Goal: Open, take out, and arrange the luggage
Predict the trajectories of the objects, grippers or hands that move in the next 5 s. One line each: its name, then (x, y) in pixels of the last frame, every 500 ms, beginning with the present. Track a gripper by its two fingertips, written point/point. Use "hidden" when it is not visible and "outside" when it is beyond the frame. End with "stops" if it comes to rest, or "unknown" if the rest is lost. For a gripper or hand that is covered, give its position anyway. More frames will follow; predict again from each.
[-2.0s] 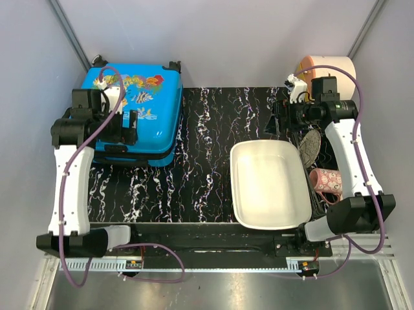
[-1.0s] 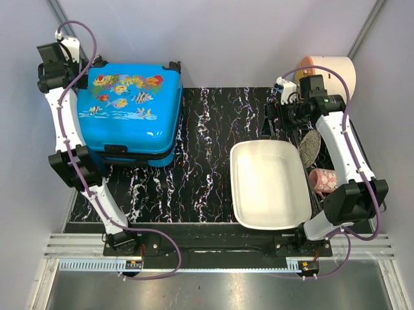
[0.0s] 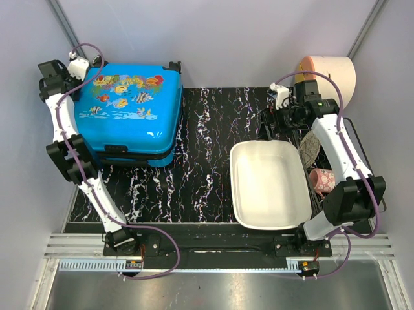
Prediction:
blue fish-print suitcase: (129, 113) (129, 113) (128, 113) (151, 115) (178, 119) (171, 120) (166, 121) stops
left gripper: (82, 85)/(73, 88) (82, 86)/(74, 86) (82, 86)/(75, 83) (104, 96)/(99, 87) (125, 106)/(118, 90) (116, 126)/(107, 106) (118, 179)/(118, 156) (129, 168)/(125, 154) (131, 165)/(124, 154) (128, 165)/(123, 154) (132, 165)/(126, 154)
right gripper: (257, 138)/(263, 114) (250, 138)/(257, 116) (242, 138)/(251, 118) (237, 138)/(247, 119) (232, 146)/(233, 128) (222, 157)/(213, 139) (207, 164)/(198, 144) (202, 163)/(194, 142) (212, 153)/(202, 138) (225, 143)/(221, 127) (229, 146)/(225, 127)

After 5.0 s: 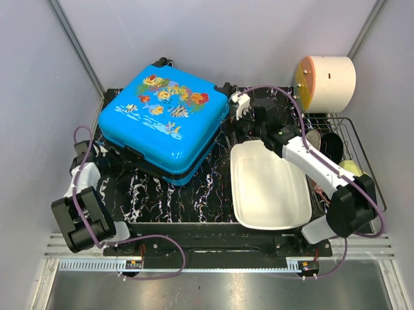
left gripper: (132, 165)/(126, 154) (131, 165)/(128, 156) (129, 162)/(125, 152) (126, 159)/(122, 149) (124, 156)/(118, 146) (124, 156)/(118, 146) (124, 155)/(118, 145) (122, 150)/(117, 139) (119, 143)/(114, 132) (119, 139)/(115, 129) (118, 136)/(111, 124)
right gripper: (230, 146)/(226, 127) (228, 147)/(227, 129) (227, 148)/(226, 134) (225, 149)/(224, 139) (224, 150)/(223, 145) (224, 149)/(223, 145) (232, 141)/(231, 137) (235, 136)/(235, 132) (232, 127)/(231, 122) (230, 121)/(230, 116) (237, 118)/(236, 111)

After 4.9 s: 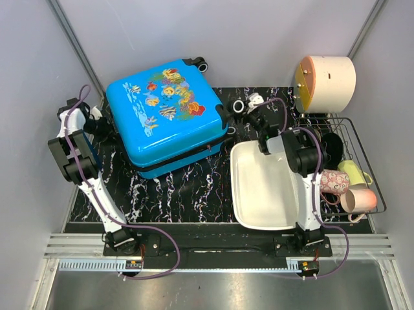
blue fish-print suitcase: (168, 117) (168, 117) (168, 115) (168, 114) (165, 112) (162, 111) stops
left gripper: (119, 138)/(115, 128) (109, 119)/(90, 96) (127, 138)/(112, 114) (145, 158)/(134, 133) (139, 149)/(126, 123) (125, 132)/(110, 106) (130, 122)/(107, 99) (137, 123)/(113, 99) (138, 124)/(114, 100) (139, 125)/(115, 101) (179, 155)/(176, 140)
right gripper: (235, 119)/(234, 114) (252, 111)/(250, 97) (236, 116)/(241, 98) (220, 120)/(231, 99) (202, 134)/(214, 111) (184, 149)/(194, 125) (216, 139)/(226, 122) (208, 144)/(214, 132) (206, 144)/(210, 135) stops

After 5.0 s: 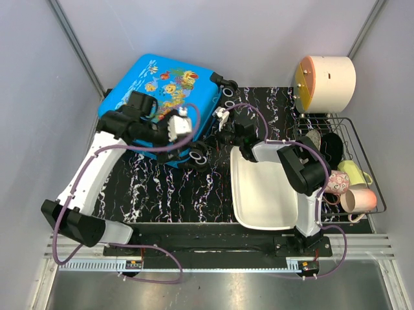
left gripper: (182, 157)/(181, 143) (194, 154)/(193, 141) (193, 157)/(193, 143) (171, 172)/(175, 159) (161, 177)/(168, 163) (160, 178)/(169, 165) (159, 180)/(170, 167) (160, 180)/(172, 167) (158, 168)/(166, 154) (147, 138)/(141, 117) (146, 143)/(121, 121)
right gripper: (205, 141)/(208, 136) (206, 136)/(209, 132) (208, 136)/(210, 132) (216, 128)/(218, 124) (230, 123)/(231, 118) (232, 117)/(232, 112) (232, 112)/(232, 105) (226, 109)/(227, 101) (229, 105)/(231, 95) (241, 99)/(244, 82) (242, 104)/(247, 84)

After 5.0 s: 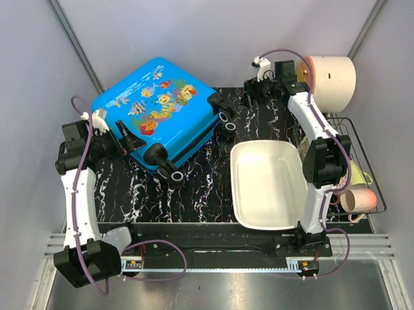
blue fish-print suitcase: (157, 115) (157, 115) (157, 115) (154, 116) (158, 112) (168, 108) (163, 109) (155, 111) stops
left gripper: (146, 143)/(120, 121) (143, 141)/(113, 123) (133, 136)/(100, 122) (119, 122)/(86, 109) (118, 106)/(91, 89) (132, 95)/(113, 73) (137, 115)/(123, 90) (152, 156)/(140, 130) (156, 162)/(152, 141) (160, 167)/(164, 152) (162, 170)/(170, 159)
right gripper: (242, 105)/(247, 84) (235, 112)/(243, 92) (231, 119)/(232, 103) (216, 135)/(216, 120) (214, 139)/(216, 121) (218, 130)/(225, 110) (205, 138)/(213, 118) (191, 146)/(197, 124) (202, 148)/(205, 127) (213, 151)/(212, 129) (215, 155)/(215, 135)

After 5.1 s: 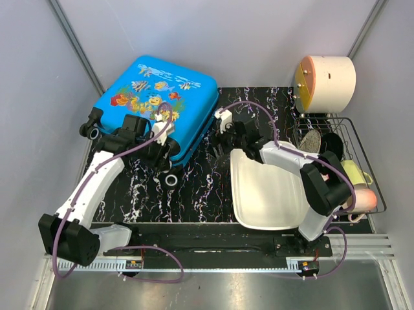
blue fish-print suitcase: (157, 111) (157, 111) (157, 111) (156, 111) (157, 114) (159, 120) (157, 123) (157, 123) (157, 124) (159, 123) (163, 113)
left gripper: (162, 170)/(170, 160) (162, 171)/(171, 160) (162, 171)/(171, 160) (158, 172)/(167, 161) (149, 175)/(157, 163) (131, 180)/(137, 168) (116, 183)/(123, 170) (117, 168)/(118, 152) (124, 141)/(109, 116) (129, 127)/(109, 102) (129, 100)/(116, 76)
right gripper: (213, 157)/(214, 137) (201, 160)/(203, 148) (192, 163)/(195, 154) (191, 155)/(193, 151) (199, 146)/(201, 142) (217, 135)/(218, 132) (225, 128)/(225, 125) (223, 121)/(224, 117) (223, 124)/(224, 121) (221, 136)/(222, 133) (209, 149)/(210, 146)

